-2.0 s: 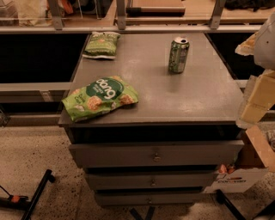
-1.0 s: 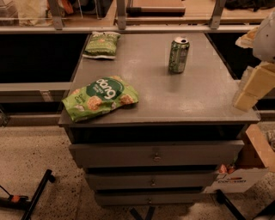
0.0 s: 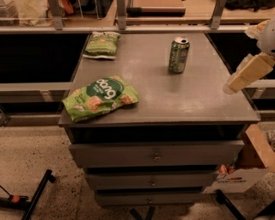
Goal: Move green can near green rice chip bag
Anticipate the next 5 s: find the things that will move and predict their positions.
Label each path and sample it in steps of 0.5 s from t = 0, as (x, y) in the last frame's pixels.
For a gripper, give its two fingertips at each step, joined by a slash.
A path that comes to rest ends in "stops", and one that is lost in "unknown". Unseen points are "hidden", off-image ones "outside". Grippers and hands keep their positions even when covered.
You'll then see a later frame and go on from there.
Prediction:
robot gripper: (226, 91)/(246, 32) (219, 82)/(244, 28) (214, 80)/(238, 27) (210, 79)/(235, 29) (201, 75)/(226, 31) (192, 71)/(218, 32) (182, 68)/(208, 34) (175, 68)/(200, 36) (170, 67)/(194, 38) (168, 64)/(187, 40) (167, 61)/(180, 43)

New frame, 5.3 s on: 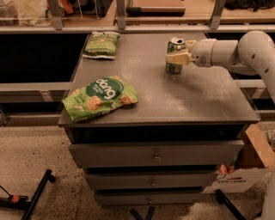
green soda can: (175, 55) (177, 54) (178, 53) (176, 54) (166, 57) (157, 61) (147, 64) (141, 66) (139, 67) (139, 69) (143, 70)
robot gripper: (166, 58)/(175, 44) (168, 57)/(177, 43) (169, 57)/(179, 42) (167, 57)/(176, 43) (157, 61)/(166, 46) (148, 64)/(156, 48) (137, 67)/(146, 51) (133, 70)/(140, 52) (131, 72)/(138, 54) (130, 75)/(137, 54) (132, 80)/(137, 51)

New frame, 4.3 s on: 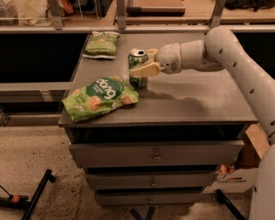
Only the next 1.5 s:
robot gripper: (129, 73)/(137, 55) (132, 79)/(137, 52) (141, 78)/(150, 46) (150, 76)/(162, 40)

